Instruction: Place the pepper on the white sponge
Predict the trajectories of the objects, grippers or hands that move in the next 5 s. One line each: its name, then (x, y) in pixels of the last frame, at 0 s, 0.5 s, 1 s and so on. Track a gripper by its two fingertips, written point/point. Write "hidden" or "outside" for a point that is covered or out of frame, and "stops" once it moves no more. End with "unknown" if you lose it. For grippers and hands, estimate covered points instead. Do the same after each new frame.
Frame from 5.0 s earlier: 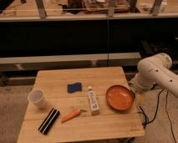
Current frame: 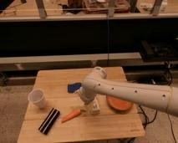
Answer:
robot's right gripper: (87, 111)/(75, 93) (86, 113)/(74, 96) (85, 115)/(74, 98) (84, 116)/(73, 100) (83, 117)/(72, 101) (83, 117)/(72, 101) (83, 117)/(72, 101) (83, 116)/(73, 101) (83, 116)/(73, 100) stops

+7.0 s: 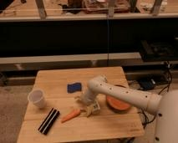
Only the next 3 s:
robot's right gripper: (85, 113)/(75, 98) (83, 114)/(73, 99) (81, 116)/(72, 101) (80, 118)/(73, 102) (79, 119)/(71, 103) (76, 116)/(72, 107) (75, 112)/(74, 110)

